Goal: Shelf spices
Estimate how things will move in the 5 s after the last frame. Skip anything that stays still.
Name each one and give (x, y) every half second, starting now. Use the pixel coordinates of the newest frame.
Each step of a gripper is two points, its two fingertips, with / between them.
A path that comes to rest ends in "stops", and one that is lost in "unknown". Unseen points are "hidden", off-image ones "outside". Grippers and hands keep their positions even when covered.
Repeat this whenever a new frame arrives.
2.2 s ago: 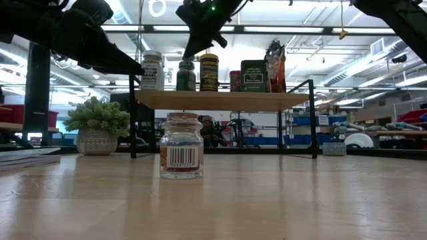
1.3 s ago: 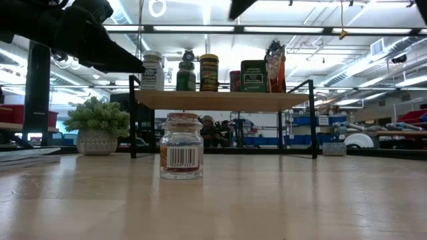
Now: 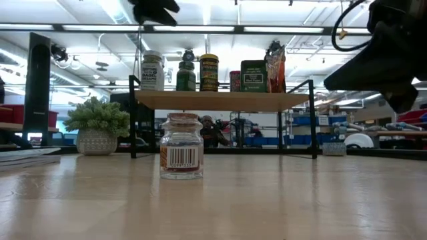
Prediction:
robot's left gripper: (177, 26)/(179, 14) (188, 54)/(185, 46) (187, 79)/(186, 74) (183, 80)/(183, 78) (179, 82)/(181, 77) (190, 79)/(190, 75) (183, 81)/(185, 79) (187, 78)/(189, 71) (190, 39)/(195, 34) (183, 69)/(190, 67) (174, 90)/(180, 86)

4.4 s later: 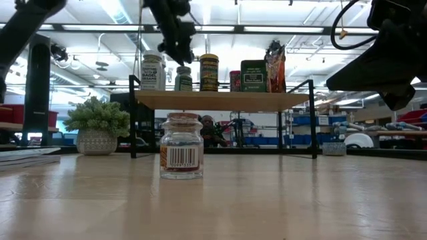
robot's left gripper: (183, 66)/(190, 64) (174, 87)/(180, 83) (175, 102)/(180, 97) (186, 99)/(188, 93) (188, 99)/(190, 93) (179, 77)/(182, 72) (193, 56)/(193, 47) (188, 66)/(186, 57) (183, 44)/(183, 42) (188, 66)/(188, 73) (188, 74)/(189, 81)
robot's right gripper: (326, 86)/(326, 87) (327, 87)/(327, 87) (328, 85)/(328, 85) (328, 85)/(328, 86) (329, 86)/(329, 86) (329, 85)/(329, 86) (329, 84)/(329, 84) (333, 84)/(333, 84) (336, 85)/(336, 85) (333, 80)/(333, 80) (333, 80)/(333, 80)

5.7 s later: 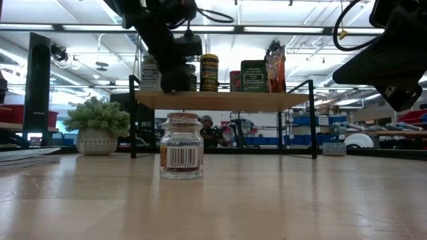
robot's left gripper: (189, 86)/(191, 95) (187, 79)/(190, 90) (192, 55)/(195, 67) (158, 38)/(162, 39) (150, 65)/(147, 55) (144, 75)/(141, 64) (143, 76)/(139, 67) (138, 80)/(134, 73) (134, 80)/(130, 72) (134, 79)/(130, 70) (128, 80)/(118, 70)
robot's right gripper: (333, 79)/(333, 80) (333, 79)/(333, 80) (333, 79)/(333, 80) (317, 79)/(317, 80) (252, 19)/(252, 20) (210, 26)/(210, 26) (205, 77)/(205, 77) (194, 80)/(194, 80) (197, 74)/(197, 74) (231, 31)/(231, 31) outside

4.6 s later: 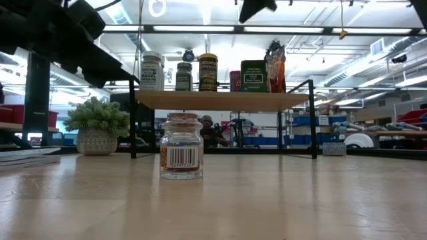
glass saffron jar with cork lid: (181, 146) (181, 146) (181, 146) (181, 146) (188, 146) (203, 145) stops
robot's left gripper: (130, 77)/(122, 67) (127, 81)/(117, 71) (126, 83)/(116, 75) (126, 83)/(116, 75) (126, 82)/(116, 73) (126, 82)/(116, 73) (126, 82)/(116, 73) (126, 82)/(116, 73) (126, 82)/(116, 74) (127, 82)/(116, 74) (130, 74)/(120, 65)
robot's right gripper: (239, 23)/(239, 23) outside (282, 33)/(282, 34) (231, 145)/(231, 145) (178, 179)/(178, 179) (231, 172)/(231, 172) (249, 115)/(251, 115) (197, 19)/(204, 37) (179, 24)/(186, 37) (180, 29)/(190, 45) (201, 53)/(215, 74)

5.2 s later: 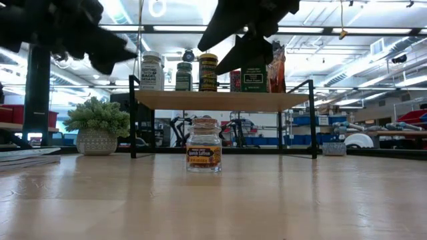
glass saffron jar with cork lid: (204, 145) (204, 145) (204, 145) (204, 145) (204, 145) (204, 145) (204, 145) (204, 145) (204, 145) (205, 146) (205, 132)
robot's left gripper: (137, 56)/(127, 45) (134, 33)/(133, 32) (105, 29)/(105, 29) (105, 52)/(105, 52) (101, 70)/(101, 69) (102, 69)/(102, 69) (102, 69)/(102, 69) (103, 67)/(102, 66) (103, 66)/(102, 65) (103, 63)/(103, 62) (104, 60)/(104, 59)
robot's right gripper: (201, 51)/(216, 73) (205, 37)/(218, 66) (207, 33)/(220, 64) (207, 33)/(220, 64) (194, 14)/(208, 51) outside/(181, 18) outside (168, 34)/(182, 55) (198, 118)/(208, 125) (193, 134)/(204, 140) (208, 143)/(213, 146)

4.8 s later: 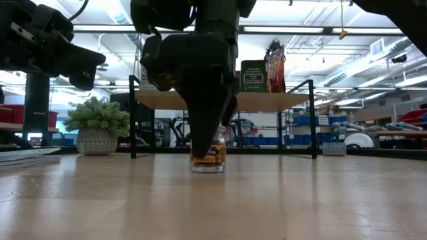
glass saffron jar with cork lid: (207, 146) (201, 110) (195, 75) (189, 48) (184, 59) (179, 70) (175, 79) stops
robot's left gripper: (104, 60)/(103, 60) (104, 60)/(104, 59) (104, 57)/(104, 56) (105, 56)/(104, 55) (105, 56)/(104, 55) (105, 56)/(104, 55) (105, 56)/(104, 55) (105, 56)/(104, 55) (105, 55)/(104, 54) (105, 53)/(104, 53) (105, 51)/(105, 51)
robot's right gripper: (201, 155)/(207, 157) (192, 91)/(199, 99) (188, 80)/(195, 87) (177, 42)/(185, 51) (174, 57)/(182, 63) (171, 69)/(180, 75) (169, 63)/(178, 69) (191, 54)/(195, 55) (178, 76)/(178, 77) (171, 77)/(171, 77) (177, 79)/(177, 79)

